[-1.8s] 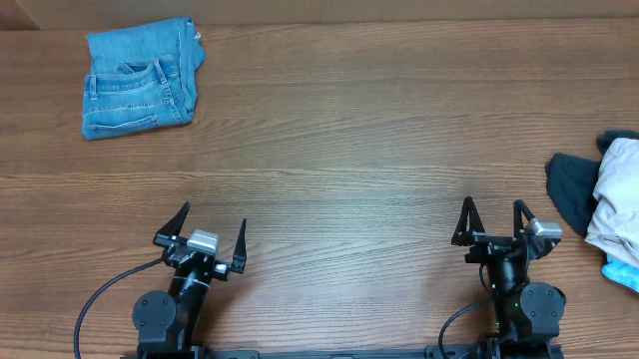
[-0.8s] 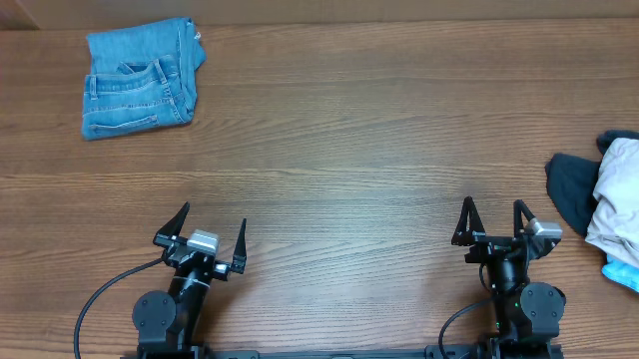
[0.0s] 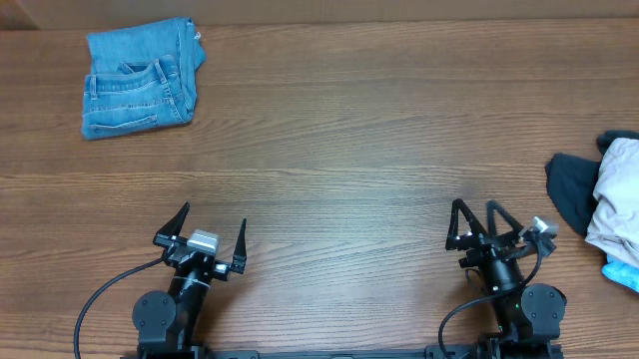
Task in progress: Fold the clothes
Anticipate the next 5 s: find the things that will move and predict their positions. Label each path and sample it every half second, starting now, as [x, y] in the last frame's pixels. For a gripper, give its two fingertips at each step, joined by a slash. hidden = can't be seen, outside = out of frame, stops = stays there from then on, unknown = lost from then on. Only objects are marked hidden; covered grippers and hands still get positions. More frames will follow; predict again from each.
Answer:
beige shorts: [625, 201] [625, 201] [625, 201] [625, 201] [625, 201] [625, 201] [625, 201] [626, 200] [541, 182] [396, 155] [457, 133]
robot's right gripper: [454, 202]/[487, 204] [446, 208]/[464, 199] [468, 192]/[510, 186] [492, 121]/[542, 142] outside outside outside outside outside [387, 83]/[388, 84] outside

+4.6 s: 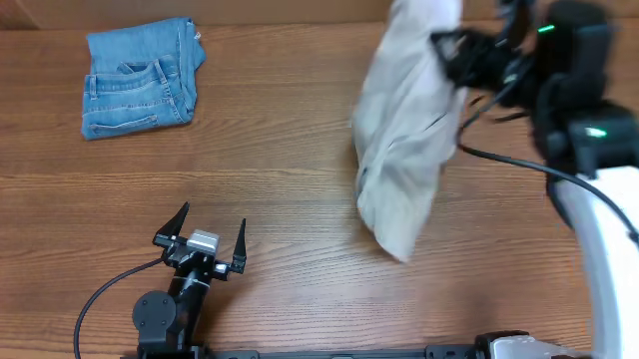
beige shorts: [407, 115] [475, 139] [382, 184] [324, 202] [324, 202] [324, 202] [324, 202] [332, 196] [335, 195] [328, 206] [324, 210]
robot's right gripper: [436, 38]/[437, 38] [612, 24]/[614, 25] [267, 112]/[287, 107] [419, 83]/[464, 99] [332, 135]/[364, 133] [328, 141]/[358, 143] [326, 145]/[355, 140] [336, 151]/[336, 151] [342, 150]/[342, 150] [292, 190]/[315, 187] [405, 142]/[454, 163]

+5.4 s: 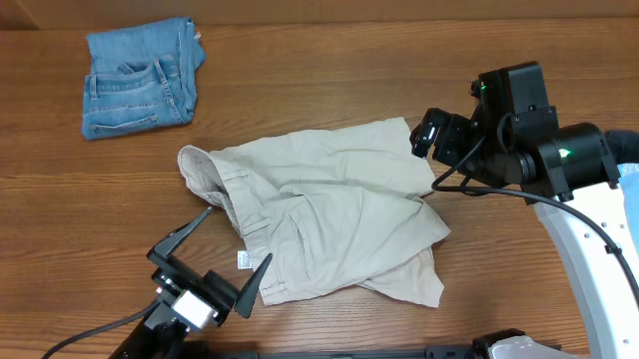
beige shorts: [324, 210] [324, 210] [324, 210] [324, 210] [324, 210] [324, 209] [319, 204] [313, 200] [313, 200] [323, 191] [339, 154]
robot's left gripper: [212, 206]/[269, 250] [211, 210]/[265, 260] [202, 257]/[244, 234] [259, 295]/[302, 275] [254, 299]/[297, 279] [270, 291]/[290, 282] [266, 256]/[267, 255] [245, 244]/[245, 244] [245, 247]/[245, 247] [251, 230]/[251, 230] [267, 98]/[267, 98]
robot's right gripper: [411, 139]/[460, 159] [411, 140]/[461, 161] [410, 132]/[459, 153] [408, 135]/[456, 157] [406, 138]/[455, 160] [504, 157]/[539, 203] [457, 182]/[475, 229] [429, 220]/[438, 268] [419, 227]/[423, 250] [427, 226]/[427, 226] [500, 115]/[500, 115]

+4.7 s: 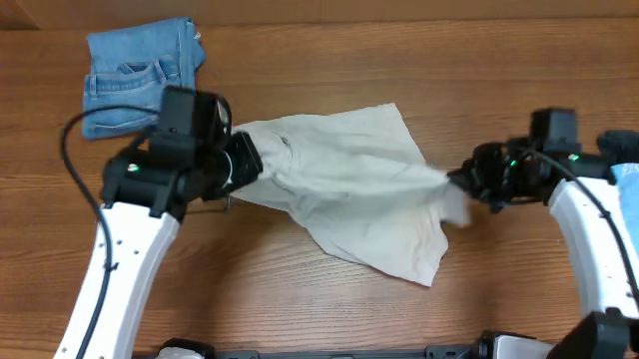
beige shorts: [332, 182] [344, 135] [367, 72] [376, 105] [371, 133] [344, 153] [308, 171] [344, 115] [404, 177] [372, 118] [382, 120]
robot's left gripper: [256, 168]/[256, 168] [295, 88]/[295, 88] outside [268, 32]/[270, 31] [254, 143]/[255, 143] [219, 162]/[219, 162] [254, 137]/[255, 137] [233, 102]/[234, 102] [355, 153]/[355, 153] [202, 67]/[202, 67] [387, 115]/[387, 115]
robot's right gripper: [447, 178]/[447, 178] [526, 78]/[526, 79] outside [526, 34]/[526, 35] [529, 92]/[529, 92] [488, 89]/[488, 89] [433, 75]/[433, 75] [525, 58]/[525, 59] [569, 94]/[569, 94] [492, 29]/[493, 29] [537, 78]/[537, 78]

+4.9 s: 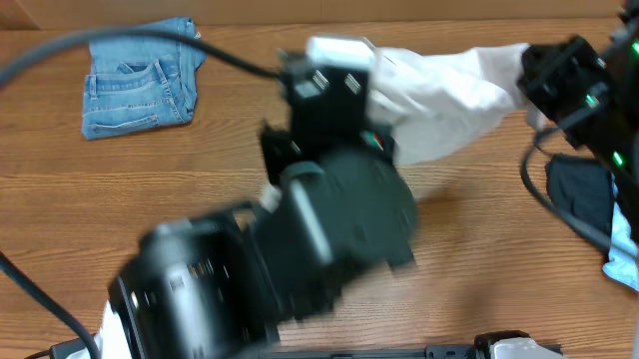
beige shorts: [389, 120] [352, 124] [305, 130] [305, 132] [305, 134] [305, 135] [305, 135] [305, 135] [307, 136] stops
robot's left gripper: [349, 83]/[350, 83] [314, 73]/[316, 73] [214, 44]/[243, 37] [198, 82]/[259, 70] [105, 169]/[184, 143] [169, 179]/[223, 153] [176, 164]/[217, 147] [154, 151]/[192, 139] [192, 163]/[198, 161] stops
robot's right gripper: [519, 57]/[519, 58] [530, 57]/[530, 57] [435, 48]/[453, 64] [436, 119]/[485, 146] [395, 157]/[454, 174] [389, 183]/[442, 205] [347, 218]/[386, 245] [339, 209]/[375, 235] [342, 208]/[378, 233] [347, 195]/[376, 228] [344, 191]/[370, 221]

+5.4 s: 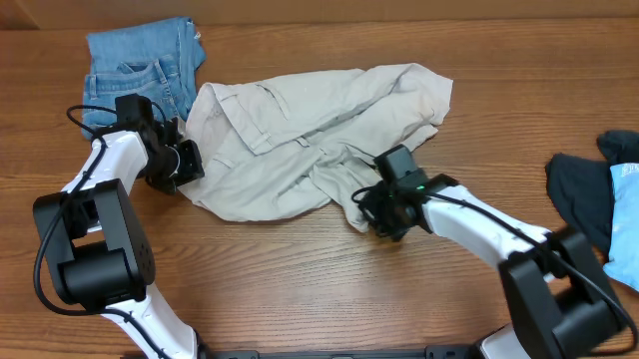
beige shorts: [309, 144] [323, 178] [332, 214] [332, 214] [332, 214] [332, 214] [334, 209] [316, 177] [294, 166] stops
robot's left gripper: [203, 173]/[203, 173] [200, 170]/[200, 169] [201, 185]/[201, 185] [273, 202]/[316, 182] [268, 220]/[302, 188] [287, 198]/[294, 192] [301, 142]/[303, 140] [231, 116]/[235, 112] [189, 126]/[229, 102] [167, 166]/[218, 138] [203, 249]/[245, 230]
robot's right gripper: [368, 219]/[368, 219] [464, 189]/[465, 191] [445, 192]/[479, 221] [438, 179]/[479, 213] [438, 179]/[479, 213] [438, 178]/[479, 212] [437, 175]/[478, 209] [433, 182]/[474, 216] [429, 188]/[470, 222] [430, 195]/[471, 229] [426, 191]/[466, 225]

